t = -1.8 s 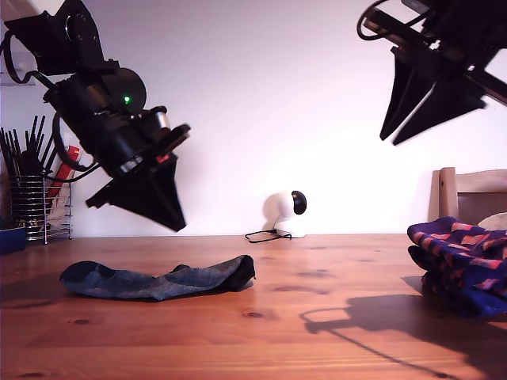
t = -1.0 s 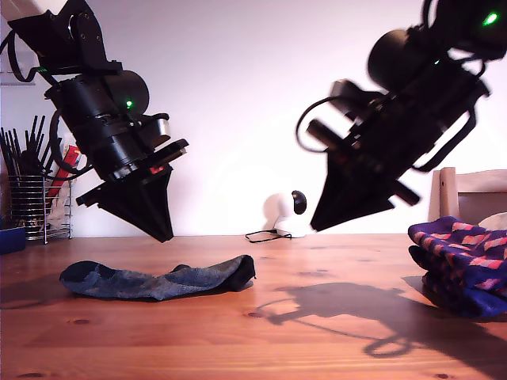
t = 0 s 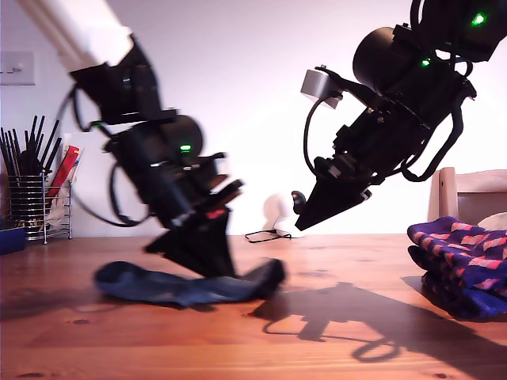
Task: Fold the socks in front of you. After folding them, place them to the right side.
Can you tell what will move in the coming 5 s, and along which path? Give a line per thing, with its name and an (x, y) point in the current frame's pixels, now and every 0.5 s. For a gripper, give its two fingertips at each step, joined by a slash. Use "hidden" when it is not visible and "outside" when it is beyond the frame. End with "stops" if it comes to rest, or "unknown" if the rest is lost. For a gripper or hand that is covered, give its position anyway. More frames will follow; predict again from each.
grey sock with black cuff and toe: (192, 286) (201, 288) (198, 288) (195, 289) (192, 290) (192, 288) (193, 286) (185, 286) (182, 286) (196, 287) (205, 288)
robot's left gripper: (232, 290)/(236, 288) (242, 293)/(245, 292) (238, 295)/(242, 294) (244, 292)/(248, 290) (242, 295)/(245, 293) (223, 305)/(226, 303) (205, 302)/(208, 301) (191, 301)/(194, 299) (191, 302)/(194, 301) (207, 304)/(210, 303) (219, 305)/(222, 304)
robot's right gripper: (298, 230)/(298, 230) (305, 290)/(312, 281) (278, 295)/(289, 284) (273, 304)/(285, 293) (261, 301)/(267, 296) (284, 296)/(285, 295) (298, 281)/(298, 279) (337, 305)/(340, 300) (290, 255)/(301, 258) (273, 233)/(297, 247) (273, 260)/(298, 273)

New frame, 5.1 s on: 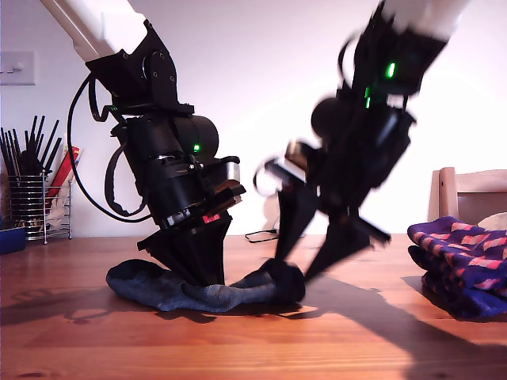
grey sock with black cuff and toe: (207, 288) (211, 288) (225, 288) (252, 288) (259, 288) (261, 287) (258, 287) (253, 287) (260, 286) (266, 284) (273, 282)
robot's left gripper: (219, 305)/(222, 304) (224, 302)/(227, 301) (229, 294)/(232, 293) (212, 254)/(215, 254) (206, 261)/(209, 261) (197, 288)/(200, 288) (186, 292)/(187, 292) (172, 294)/(172, 293) (157, 295)/(158, 295) (199, 296)/(200, 296) (220, 245)/(220, 245)
robot's right gripper: (275, 276)/(300, 290) (272, 280)/(285, 287) (302, 294)/(303, 294) (329, 300)/(330, 300) (330, 287)/(331, 288) (330, 287)/(331, 287) (328, 286)/(329, 286) (325, 283)/(326, 284) (354, 282)/(355, 282) (349, 275)/(351, 276) (353, 275)/(354, 275)

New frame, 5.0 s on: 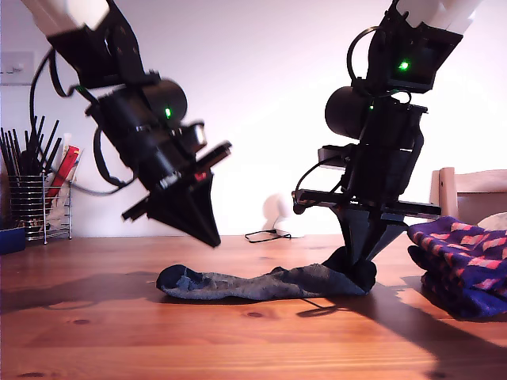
grey sock with black cuff and toe: (273, 282) (271, 282) (269, 282) (270, 284) (271, 256) (279, 251) (289, 265) (292, 275) (288, 291) (281, 293) (275, 295)
robot's left gripper: (220, 245)/(220, 245) (180, 251)/(195, 246) (176, 284)/(192, 278) (189, 290)/(190, 289) (200, 228)/(200, 228) (234, 215)/(234, 215) (232, 241)/(232, 241) (258, 278)/(258, 279) (227, 327)/(227, 329) (236, 245)/(237, 253) (247, 227)/(254, 230)
robot's right gripper: (353, 275)/(354, 275) (350, 275)/(352, 276) (349, 275)/(351, 276) (349, 275)/(351, 275) (358, 275)/(359, 275) (356, 266)/(357, 266) (348, 264)/(350, 264) (351, 264)/(353, 264) stops

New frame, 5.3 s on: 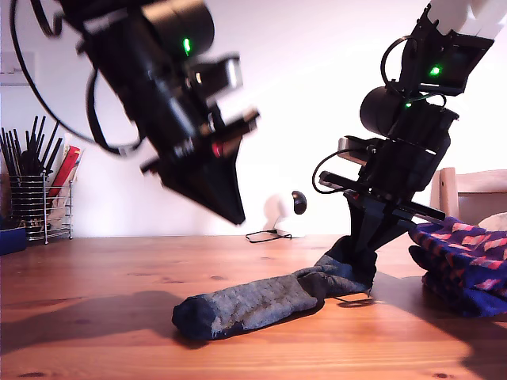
grey sock with black cuff and toe: (274, 296) (266, 297) (258, 298) (268, 303) (278, 308) (261, 314) (249, 311) (247, 304) (252, 301) (257, 297) (264, 293)
robot's left gripper: (245, 225)/(246, 225) (282, 241)/(283, 241) (301, 259)/(301, 259) (315, 303)/(315, 303) (331, 315)/(332, 315) (305, 317)/(305, 317) (292, 311)/(293, 311) (265, 289)/(266, 289) (247, 283)/(248, 283) (261, 293)/(261, 293) (270, 302)/(270, 302)
robot's right gripper: (352, 263)/(354, 264) (339, 261)/(340, 262) (337, 262)/(339, 262) (338, 263)/(339, 263) (339, 262)/(340, 262) (311, 263)/(312, 263) (306, 255)/(307, 255) (325, 264)/(326, 264) (338, 273)/(339, 273) (330, 249)/(331, 249) (336, 253)/(337, 253)

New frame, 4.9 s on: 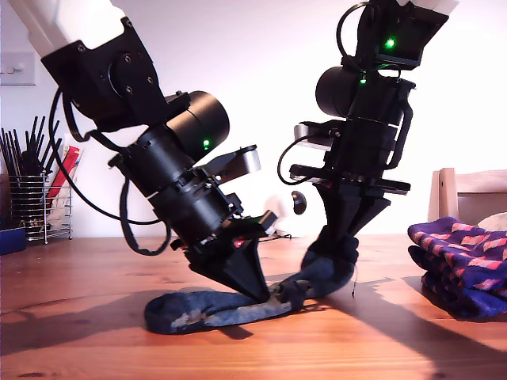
grey sock with black cuff and toe: (261, 294) (273, 286) (284, 278) (291, 272) (293, 271) (295, 269) (288, 268) (270, 271) (259, 280) (240, 285) (218, 298)
robot's left gripper: (266, 303)/(266, 303) (292, 300)/(292, 300) (305, 298)/(305, 298) (306, 289)/(307, 289) (312, 281)/(312, 281) (254, 224)/(254, 224) (211, 214)/(211, 214) (149, 170)/(149, 169) (126, 169)/(126, 169) (122, 166)/(122, 166) (111, 167)/(112, 167)
robot's right gripper: (333, 252)/(334, 252) (319, 209)/(320, 209) (305, 210)/(307, 211) (306, 212)/(307, 212) (315, 211)/(317, 212) (317, 199)/(318, 199) (300, 205)/(301, 205) (273, 221)/(274, 221) (251, 262)/(252, 262) (203, 263)/(205, 263) (148, 315)/(184, 310)

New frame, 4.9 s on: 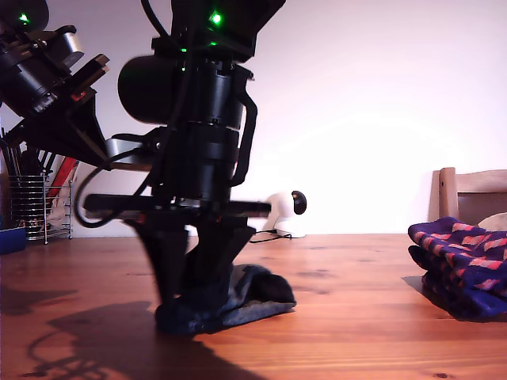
grey sock with black cuff and toe: (222, 296) (207, 303) (206, 300) (206, 298) (206, 298) (206, 298) (205, 303) (205, 309) (203, 311) (196, 306) (193, 306)
robot's left gripper: (112, 168)/(112, 168) (107, 165)/(108, 164) (106, 165)/(107, 165) (121, 174)/(121, 174) (176, 195)/(177, 195) (203, 233)/(204, 233) (179, 315)/(179, 315) (182, 326)/(182, 326) (183, 323)/(183, 323) (177, 317)/(177, 317) (176, 317)/(177, 317)
robot's right gripper: (164, 311)/(190, 306) (128, 291)/(170, 291) (131, 268)/(175, 272) (143, 184)/(169, 193) (241, 191)/(242, 192) (267, 191)/(267, 192) (283, 191)/(283, 191) (283, 205)/(283, 205) (239, 201)/(240, 201) (233, 138)/(234, 138) (256, 150)/(257, 150)

